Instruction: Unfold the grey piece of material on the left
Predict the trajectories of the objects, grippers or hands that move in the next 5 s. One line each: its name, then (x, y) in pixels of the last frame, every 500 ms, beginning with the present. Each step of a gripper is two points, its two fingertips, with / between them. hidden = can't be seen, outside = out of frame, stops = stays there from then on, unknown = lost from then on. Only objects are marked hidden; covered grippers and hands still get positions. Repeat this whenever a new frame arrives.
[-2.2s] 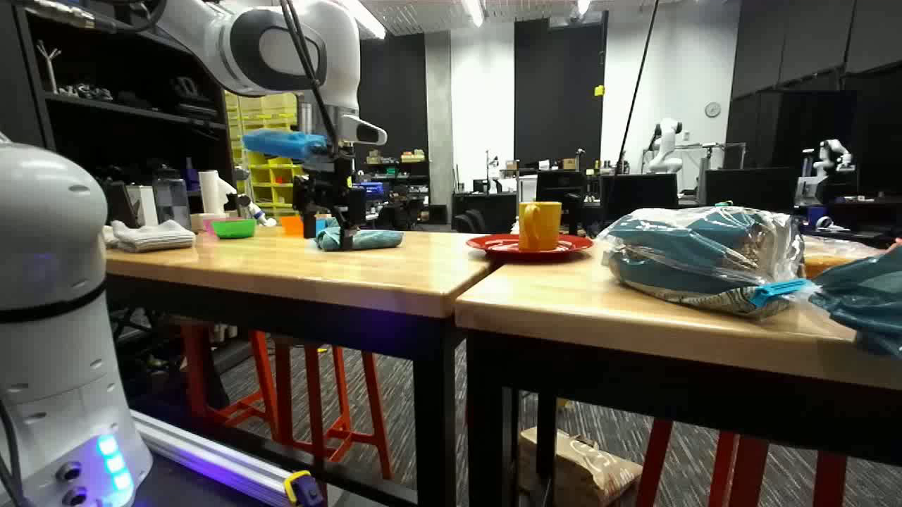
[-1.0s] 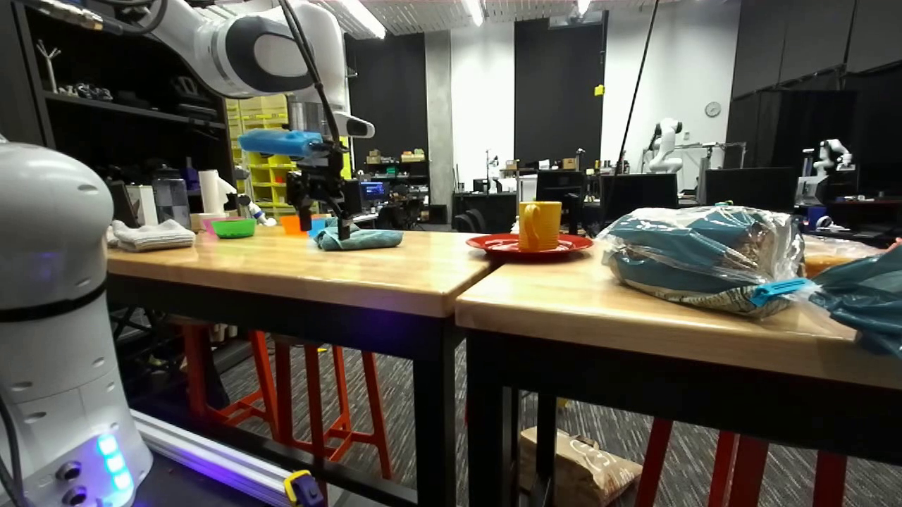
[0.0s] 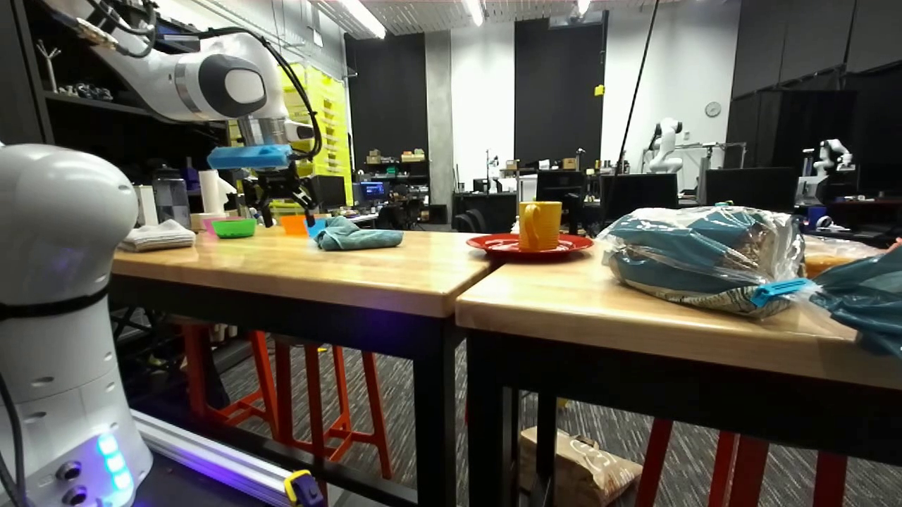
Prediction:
gripper: (311, 228)/(272, 229) (295, 232)/(256, 236) (264, 228)/(223, 226) (230, 220)/(188, 210) (192, 226)/(146, 216) (170, 219)/(121, 211) (170, 220)/(122, 212) (169, 219)/(121, 211) (153, 208)/(103, 200) (133, 210)/(83, 206) (133, 214)/(86, 215)

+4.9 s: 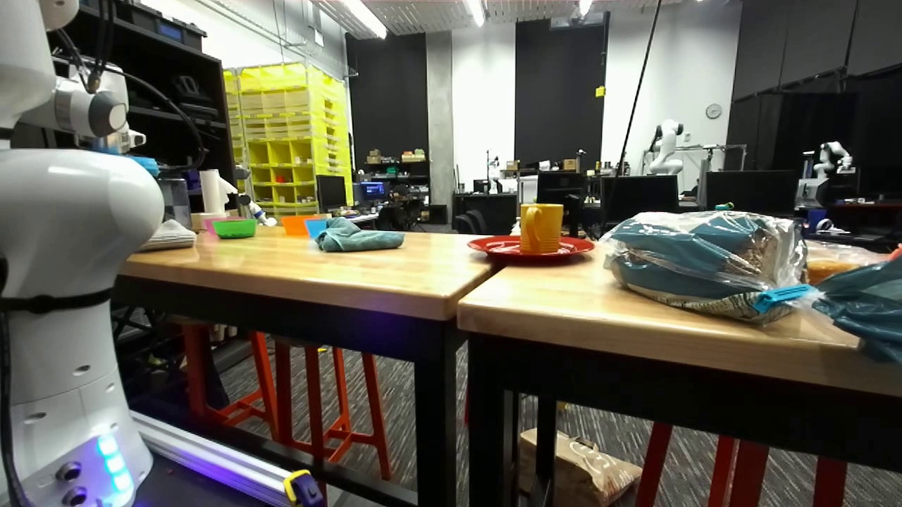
grey cloth: (151, 237) (151, 237) (151, 237) (151, 237) (151, 236) (154, 233) (159, 226) (170, 224) (173, 233) (172, 244) (172, 244)
gripper: (132, 213)/(84, 214) (142, 219)/(100, 222) (153, 223)/(112, 226) (139, 227)/(120, 229) (133, 223)/(131, 223) (150, 203)/(148, 203) (173, 191)/(171, 191) (189, 198)/(187, 198) (199, 205)/(189, 205) (209, 199)/(178, 202) (196, 214)/(162, 214)

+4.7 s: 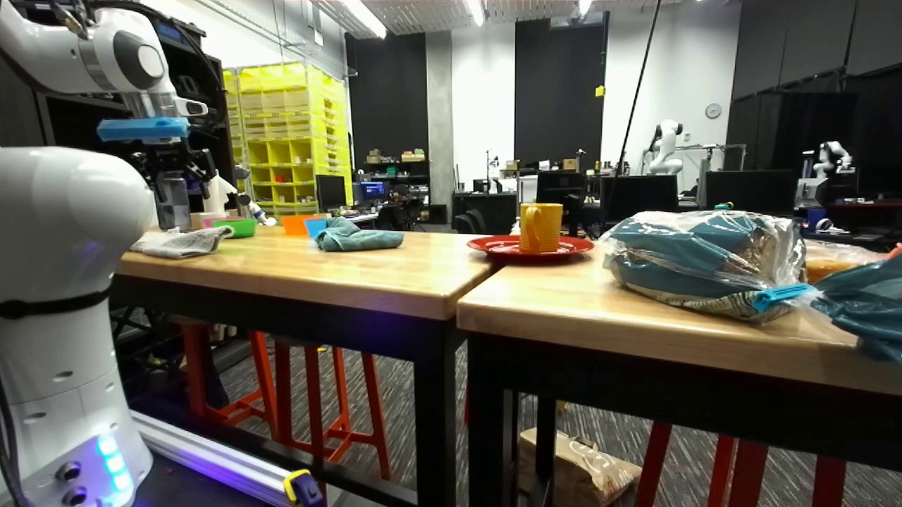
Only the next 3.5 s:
gripper: (207, 200)/(168, 203) (192, 221)/(168, 221) (188, 233)/(187, 233) (200, 247)/(199, 247) (198, 241)/(197, 241) (189, 226)/(177, 225) (195, 214)/(157, 211) (199, 204)/(151, 199)

